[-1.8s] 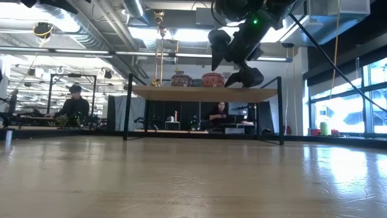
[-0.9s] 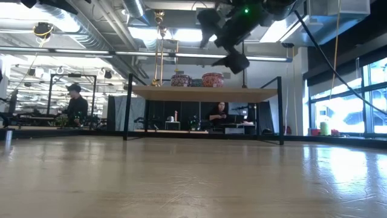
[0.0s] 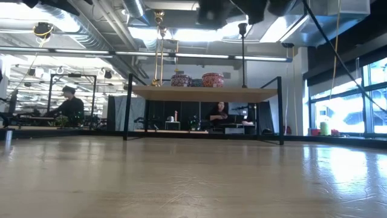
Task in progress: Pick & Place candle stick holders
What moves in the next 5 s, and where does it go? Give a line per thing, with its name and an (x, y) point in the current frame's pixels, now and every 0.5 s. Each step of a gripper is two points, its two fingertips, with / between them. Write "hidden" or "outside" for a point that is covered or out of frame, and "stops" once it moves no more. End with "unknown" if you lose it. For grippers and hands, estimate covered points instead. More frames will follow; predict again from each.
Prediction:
robot's left gripper: (81, 15)/(93, 6) (85, 17)/(97, 8) (88, 17)/(100, 8) (88, 16)/(101, 8) stops
robot's right gripper: outside (242, 58)/(252, 79) (228, 45)/(228, 46) (222, 56)/(222, 56) (219, 70)/(219, 70) (220, 74)/(220, 74) (220, 73)/(220, 73) (217, 76)/(217, 76) (220, 77)/(220, 77) (219, 76)/(219, 76) (215, 74)/(215, 74)

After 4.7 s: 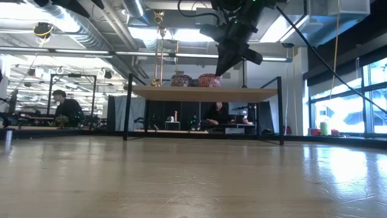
robot's right gripper: (218, 76)/(218, 76) (213, 75)/(213, 75) (210, 73)/(210, 73) (217, 77)/(217, 77) (222, 79)/(222, 79) (219, 77)/(219, 77) (215, 75)/(215, 75) (213, 74)/(213, 74) (221, 78)/(221, 78) (219, 79)/(219, 79) (217, 78)/(217, 78)

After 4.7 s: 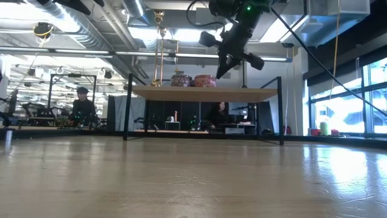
robot's right gripper: (218, 78)/(218, 78) (217, 78)/(217, 78) (215, 77)/(215, 77) (206, 65)/(206, 65) (201, 52)/(201, 52) (208, 33)/(208, 33) (212, 65)/(212, 65) (204, 80)/(204, 80) (207, 81)/(207, 81) (206, 80)/(206, 80) (200, 77)/(200, 77)

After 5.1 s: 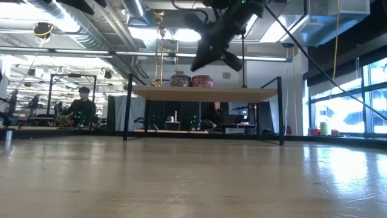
robot's left gripper: (95, 14)/(106, 8) (95, 14)/(106, 7) (95, 14)/(106, 8) (115, 16)/(121, 7) (163, 46)/(163, 46) (175, 70)/(175, 70) (172, 76)/(172, 76) (175, 76)/(175, 76) (177, 78)/(177, 78) (177, 79)/(178, 79) (182, 74)/(182, 74)
robot's right gripper: (195, 72)/(195, 73) (186, 63)/(186, 63) (178, 47)/(178, 47) (182, 5)/(182, 5) (246, 9)/(246, 9) (274, 27)/(274, 27) (288, 29)/(288, 29) (291, 32)/(291, 32) stops

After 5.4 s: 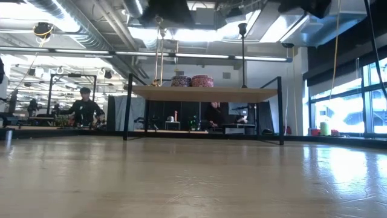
robot's left gripper: (194, 31)/(194, 31) outside outside outside outside outside outside outside outside outside outside
robot's right gripper: (283, 15)/(283, 15) outside outside outside outside outside (371, 39)/(371, 39) (340, 52)/(340, 52) (322, 58)/(322, 58) (307, 53)/(307, 53) (306, 56)/(306, 56)

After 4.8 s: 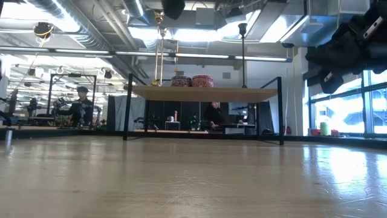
robot's left gripper: outside outside outside outside (96, 9)/(96, 9) (84, 25)/(84, 25) (83, 34)/(83, 34) (93, 49)/(93, 49) (94, 52)/(93, 52) stops

